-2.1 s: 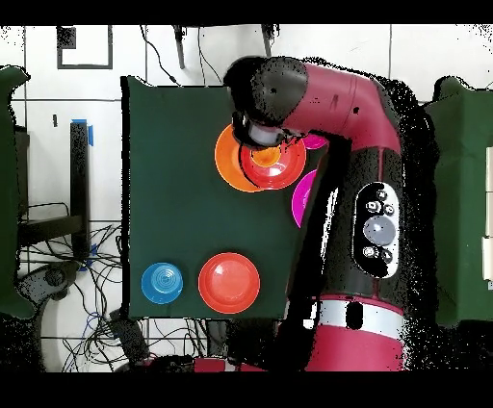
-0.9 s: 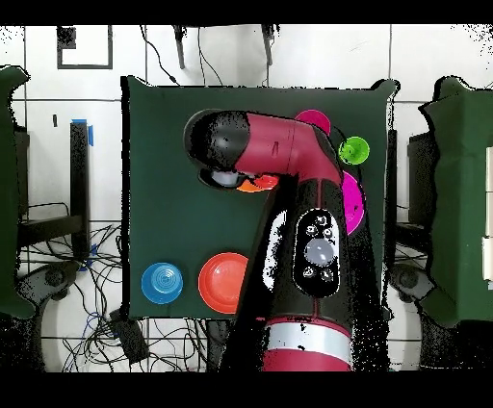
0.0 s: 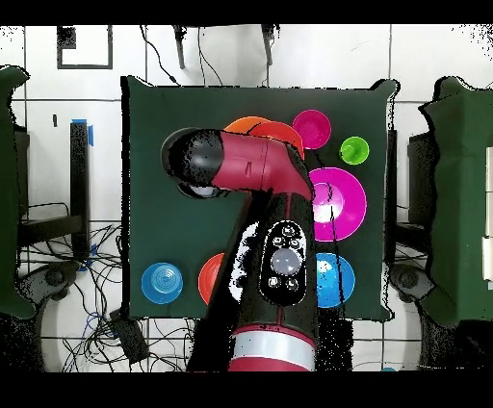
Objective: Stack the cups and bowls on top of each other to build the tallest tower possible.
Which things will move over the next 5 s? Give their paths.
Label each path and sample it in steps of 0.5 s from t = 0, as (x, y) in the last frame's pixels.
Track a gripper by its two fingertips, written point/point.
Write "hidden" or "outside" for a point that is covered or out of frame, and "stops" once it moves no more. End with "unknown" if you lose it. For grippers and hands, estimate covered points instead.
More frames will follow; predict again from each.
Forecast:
gripper: (212, 171)/(228, 177) (202, 176)/(217, 183) (188, 184)/(203, 192) (164, 192)/(179, 200) (159, 196)/(173, 204) (163, 205)/(176, 213) (159, 217)/(173, 225) (152, 226)/(165, 234) (157, 235)/(168, 244) (162, 243)/(173, 253) (167, 244)/(177, 254)

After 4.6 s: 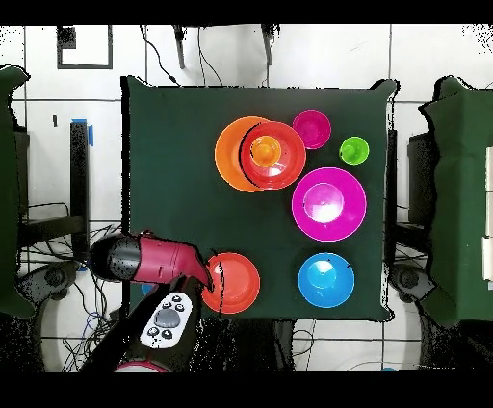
gripper: (162, 243)/(173, 253) (167, 243)/(177, 254) (169, 246)/(179, 256) (164, 253)/(174, 263) (160, 258)/(170, 268) (159, 257)/(168, 267) (158, 260)/(166, 271) (154, 264)/(163, 274) (153, 264)/(161, 275) (156, 266)/(164, 277) (159, 269)/(166, 278)

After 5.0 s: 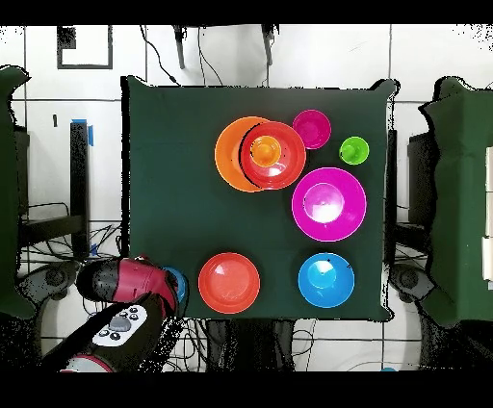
translucent blue cup: (168, 286) (177, 286) (175, 285) (171, 284) (163, 278) (154, 265) hidden hidden (194, 202) (204, 194) (222, 176)
gripper: (159, 269)/(166, 278) (163, 273)/(163, 273) (165, 271)/(165, 271) (160, 269)/(160, 269) (151, 265)/(151, 265) (142, 250)/(142, 250) (140, 225)/(140, 225) (156, 200)/(156, 200) (181, 185)/(181, 185) (203, 174)/(203, 174) (221, 151)/(221, 151)

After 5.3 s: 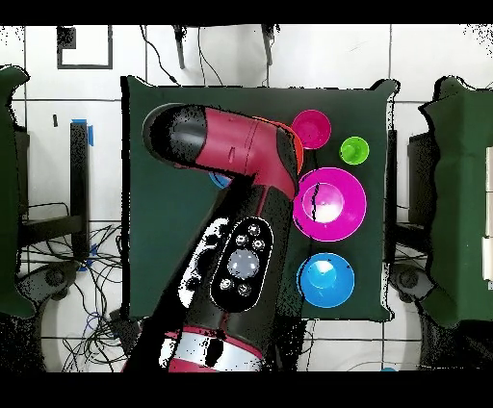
translucent blue cup: (230, 166) (235, 159) (234, 160) (231, 163) (233, 156) (237, 145) (244, 134) (251, 122) (251, 124) (250, 119) (251, 117)
gripper: (225, 142)/(225, 142) (227, 137)/(227, 137) (227, 136)/(227, 136) (222, 141)/(222, 141) (222, 131)/(222, 131) (226, 120)/(226, 120) (232, 109)/(232, 109) (238, 98)/(238, 98) (238, 101)/(238, 101) (237, 96)/(237, 96) (237, 95)/(237, 95)

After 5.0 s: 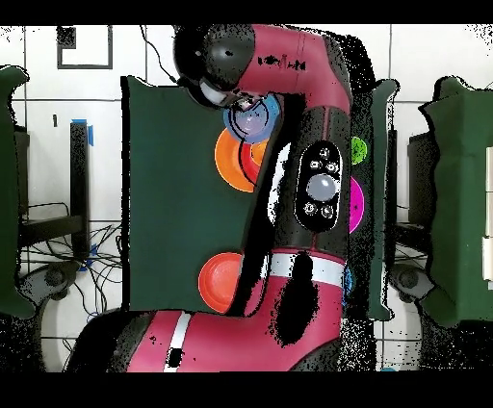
translucent blue cup: (251, 117) (253, 119) (260, 126) (266, 127) (265, 127) (265, 127) (264, 125) (265, 125) (265, 127) (266, 129) (268, 134)
gripper: (237, 96)/(237, 96) (238, 97)/(238, 97) (246, 103)/(246, 103) (251, 103)/(251, 103) (251, 103)/(251, 103) (250, 101)/(250, 101) (250, 102)/(250, 102) (251, 101)/(251, 101) (251, 103)/(251, 103) (251, 106)/(251, 106) (252, 109)/(252, 109)

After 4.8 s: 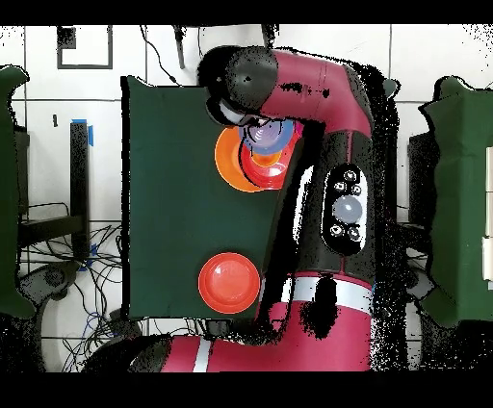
translucent blue cup: (267, 132) (268, 137) (271, 142) (274, 141) (275, 141) (271, 140) (269, 140) (267, 143) (267, 146) stops
gripper: (252, 107)/(252, 107) (252, 113)/(252, 113) (255, 119)/(255, 119) (259, 118)/(259, 118) (260, 118)/(260, 118) (254, 116)/(254, 116) (252, 116)/(252, 116) (251, 120)/(251, 120) (250, 125)/(250, 125) stops

